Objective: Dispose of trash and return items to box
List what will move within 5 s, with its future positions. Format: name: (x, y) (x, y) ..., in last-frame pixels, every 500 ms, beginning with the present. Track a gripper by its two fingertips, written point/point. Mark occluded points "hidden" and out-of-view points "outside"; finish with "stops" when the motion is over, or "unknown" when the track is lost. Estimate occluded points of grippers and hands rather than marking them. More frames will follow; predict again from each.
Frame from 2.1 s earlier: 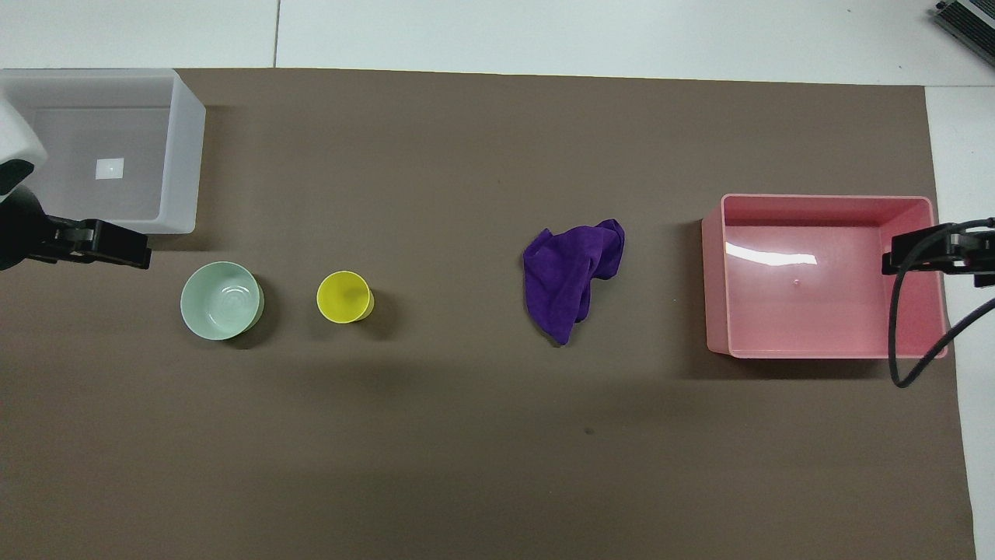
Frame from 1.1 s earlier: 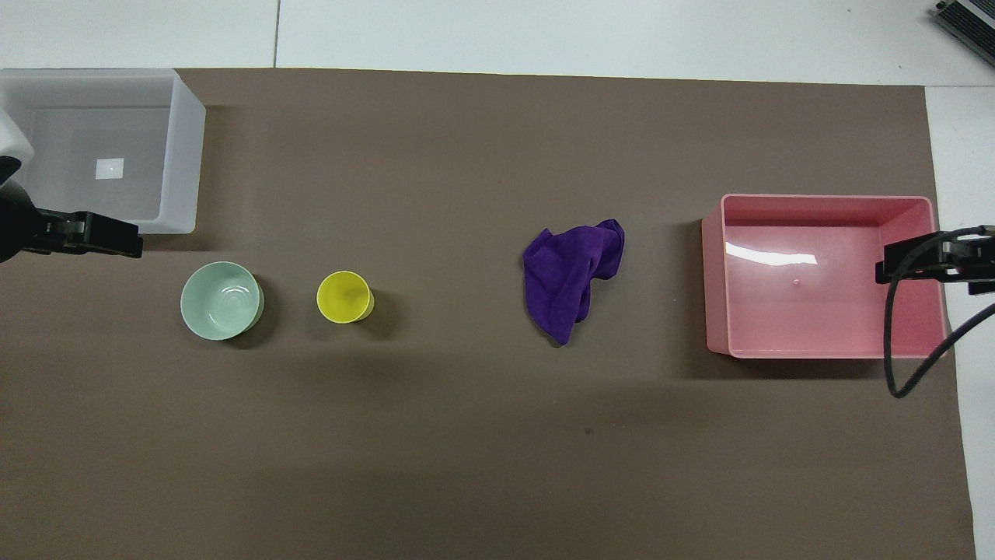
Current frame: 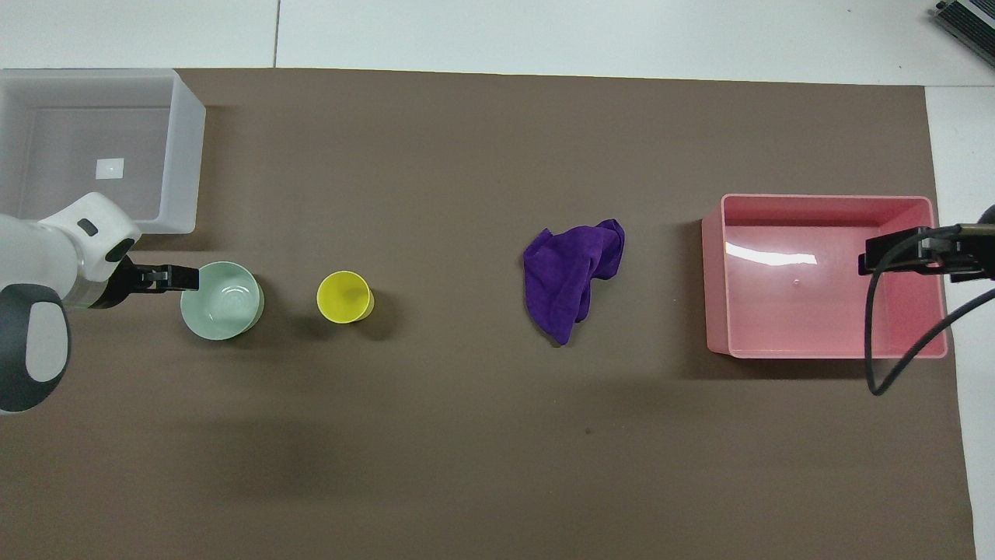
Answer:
light green bowl: (222, 300) (222, 300) (227, 300) (221, 288) (148, 213) (92, 155) (89, 154) (98, 166) stops
purple cloth: (569, 275) (569, 275) (569, 275) (569, 275) (569, 275) (581, 270) (635, 265) (687, 265) (771, 273) (846, 284) (828, 291)
robot's left gripper: (190, 279)/(127, 282) (221, 295)/(166, 303) (212, 300)/(188, 303) (175, 279)/(174, 279) (101, 206)/(99, 207) (40, 149)/(39, 149) (44, 162)/(43, 162) (59, 170)/(54, 171) (70, 166)/(37, 170) (93, 148)/(27, 144) (214, 208)/(149, 202)
robot's right gripper: (950, 269)/(864, 262) (809, 252)/(738, 256) (681, 246)/(620, 251) (600, 269)/(547, 274) (592, 269)/(556, 273) (583, 263)/(580, 263) (649, 248)/(645, 248) (715, 250)/(711, 250) (811, 253)/(806, 253) (885, 273)/(881, 273) (835, 279)/(831, 279)

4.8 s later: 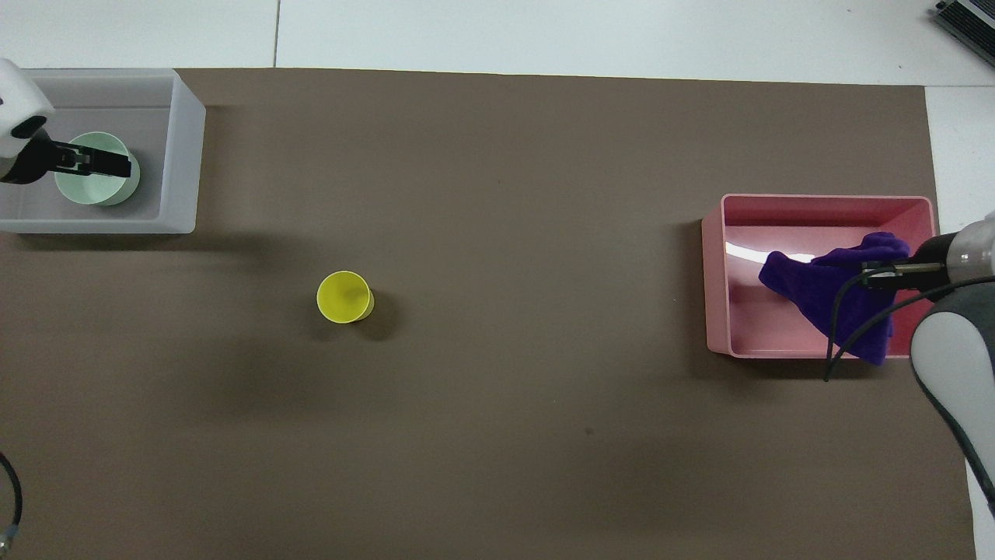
yellow cup: (345, 297) (345, 297) (345, 297) (345, 297) (332, 285) (217, 227) (152, 198) (94, 182) (78, 177) stops
purple cloth: (840, 291) (809, 292) (786, 285) stops
robot's left gripper: (157, 184)/(90, 177) (304, 240)/(243, 236) (341, 280)/(286, 274) (332, 290)/(320, 289) (288, 265)/(286, 265) (152, 207)/(150, 207) (26, 182)/(24, 182) (41, 181)/(39, 181) (53, 178)/(50, 178) (66, 177)/(42, 181) (110, 172)/(46, 174)
robot's right gripper: (850, 278)/(846, 278) (816, 273)/(812, 273) (817, 272)/(787, 272) (850, 257)/(788, 257) (850, 267)/(780, 262) (925, 268)/(842, 261) (986, 275)/(893, 265) (967, 280)/(878, 272) stops

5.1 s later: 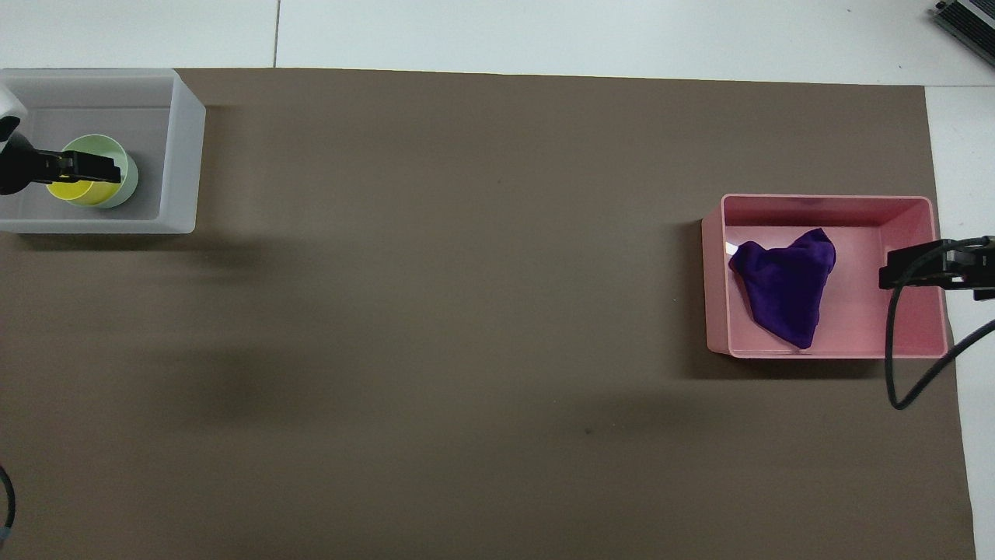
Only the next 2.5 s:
robot's left gripper: (118, 176)/(53, 176) (170, 210)/(101, 199) (138, 215)/(59, 200) (103, 226)/(17, 210) (100, 242)/(12, 223) (96, 245)/(8, 227)

